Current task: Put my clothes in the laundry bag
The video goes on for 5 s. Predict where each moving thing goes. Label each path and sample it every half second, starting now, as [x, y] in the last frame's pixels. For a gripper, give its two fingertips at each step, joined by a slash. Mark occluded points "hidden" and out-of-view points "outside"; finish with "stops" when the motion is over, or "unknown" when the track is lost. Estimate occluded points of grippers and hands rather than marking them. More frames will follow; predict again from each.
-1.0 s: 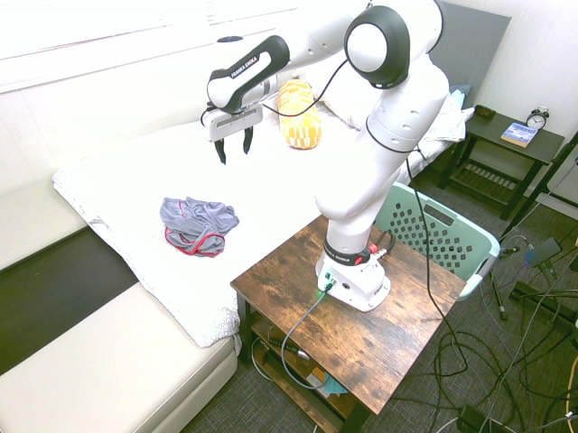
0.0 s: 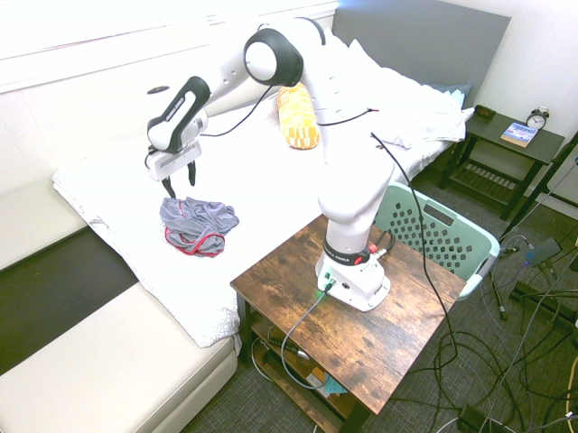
gray garment with red trim: [198, 226] [198, 226] [201, 226] [205, 227] [207, 220] [204, 188] [259, 135] hidden [416, 177] [432, 193] [422, 214]
robot gripper: [174, 198]/[192, 186] [174, 226]/[190, 210] [179, 234]/[191, 221] [187, 232]/[194, 225] [194, 219]/[197, 217] [198, 175]/[202, 173] [258, 106]/[262, 104] [349, 106]/[352, 104] [413, 143]/[415, 141] [431, 168]/[434, 165] [446, 162]/[451, 152]

